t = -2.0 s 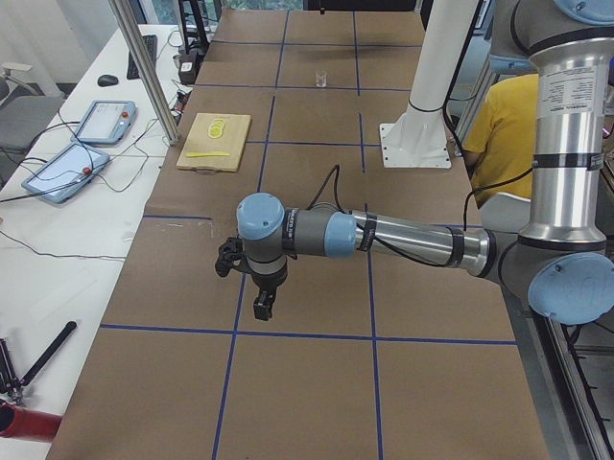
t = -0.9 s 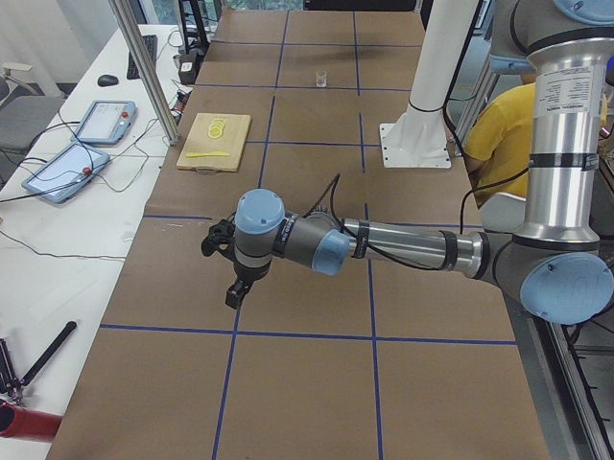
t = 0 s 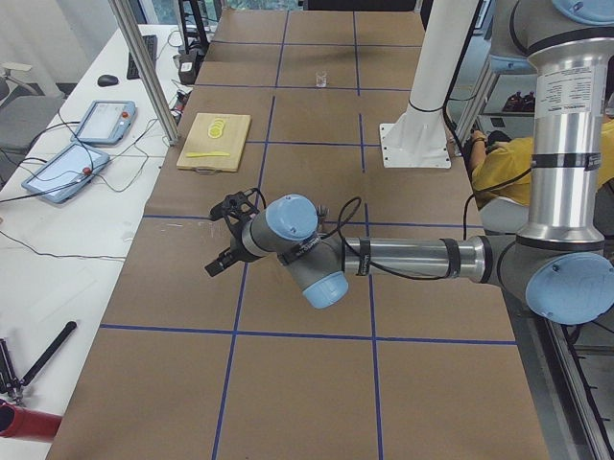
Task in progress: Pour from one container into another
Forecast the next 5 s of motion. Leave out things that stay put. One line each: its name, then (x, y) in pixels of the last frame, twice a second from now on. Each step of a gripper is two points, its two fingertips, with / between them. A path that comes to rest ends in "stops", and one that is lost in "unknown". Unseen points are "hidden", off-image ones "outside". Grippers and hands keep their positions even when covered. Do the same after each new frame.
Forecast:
metal jigger: (320, 221) hidden hidden (320, 221) (320, 221) (320, 221) (320, 221) (320, 221) (320, 221) (319, 217) (319, 205)
robot's left gripper: (212, 267)/(240, 247) (223, 224)/(245, 203) (239, 207)/(253, 186) (260, 213)/(271, 192) (288, 211)/(297, 191) (303, 218)/(311, 198) (310, 223)/(317, 203) (314, 230)/(320, 210) (314, 224)/(316, 218) (315, 224)/(316, 220) (315, 213)/(316, 208)

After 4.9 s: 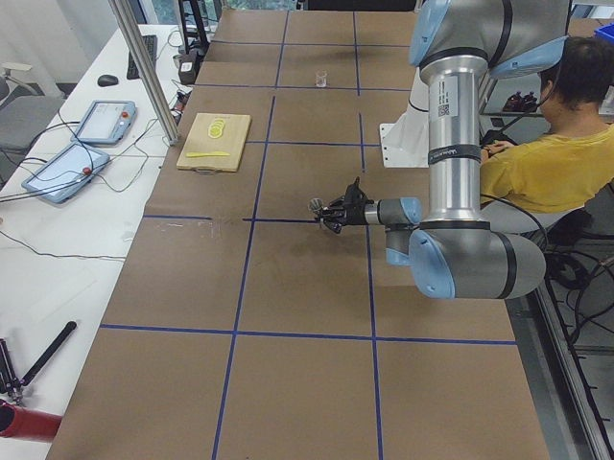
metal jigger: (318, 214) (323, 182) (324, 152) (317, 125) hidden hidden hidden hidden hidden hidden hidden
robot's left gripper: (315, 219)/(316, 214) (315, 192)/(318, 187) (322, 158)/(325, 155) (315, 134)/(319, 132) (304, 106)/(310, 106) (306, 93)/(311, 93) stops
robot's right gripper: (297, 11)/(292, 3) (297, 11)/(292, 3) (297, 11)/(292, 3) (297, 11)/(292, 3) (297, 11)/(292, 3) (294, 18)/(291, 11) (299, 31)/(299, 25) (307, 50)/(307, 41) (314, 60)/(314, 50) (316, 70)/(316, 59) (316, 77)/(316, 66)

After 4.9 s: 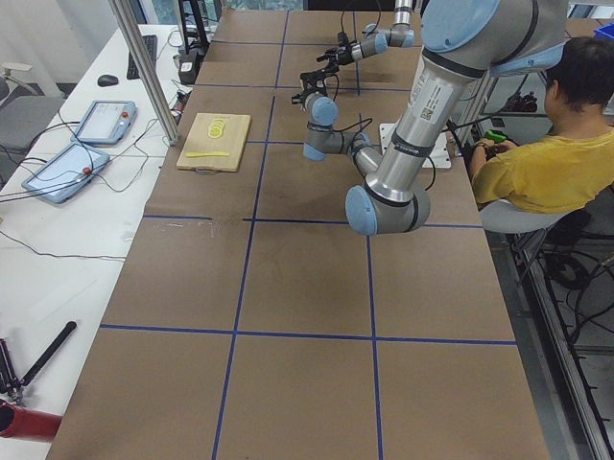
small clear glass cup: hidden hidden hidden hidden hidden (318, 68) (312, 64) (306, 60) stops
robot's right gripper: (316, 75)/(316, 64) (317, 80)/(316, 68) (317, 86)/(316, 74) (315, 85)/(315, 77) (315, 83)/(314, 76) (312, 77)/(311, 70) (302, 72)/(300, 64) (300, 64)/(298, 55) (296, 71)/(293, 61) stops

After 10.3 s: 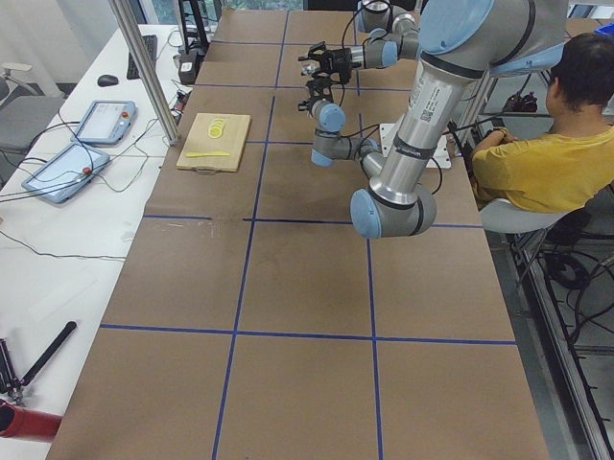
metal jigger: hidden hidden hidden hidden hidden (309, 106) (304, 127) (299, 149) (298, 174) (304, 193) (312, 207)
robot's left gripper: (308, 102)/(313, 102) (308, 102)/(313, 101) (308, 102)/(313, 101) (308, 101)/(313, 101) (307, 101)/(312, 100) (304, 105)/(309, 104) (298, 127)/(304, 125) (296, 154)/(301, 151) (291, 182)/(296, 179) (297, 199)/(301, 195) (310, 214)/(313, 209)

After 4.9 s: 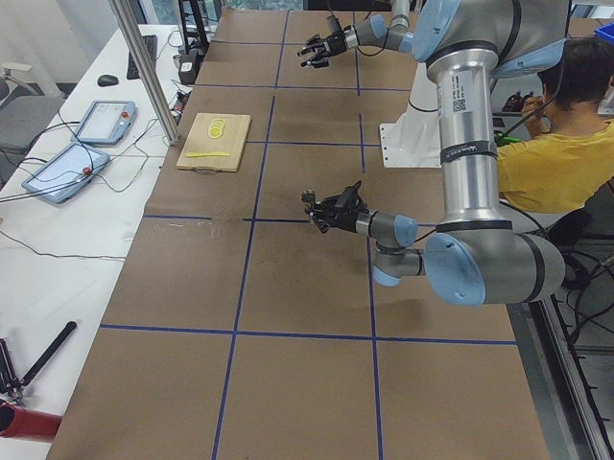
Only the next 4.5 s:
metal jigger: (310, 205) (317, 211) (321, 216) (321, 218) (320, 219) (313, 219) (307, 219) stops
robot's left gripper: (306, 211)/(309, 206) (314, 219)/(317, 214) (315, 221)/(317, 215) (315, 227)/(317, 222) (314, 223)/(316, 218) (307, 223)/(309, 218) (301, 223)/(303, 218) stops

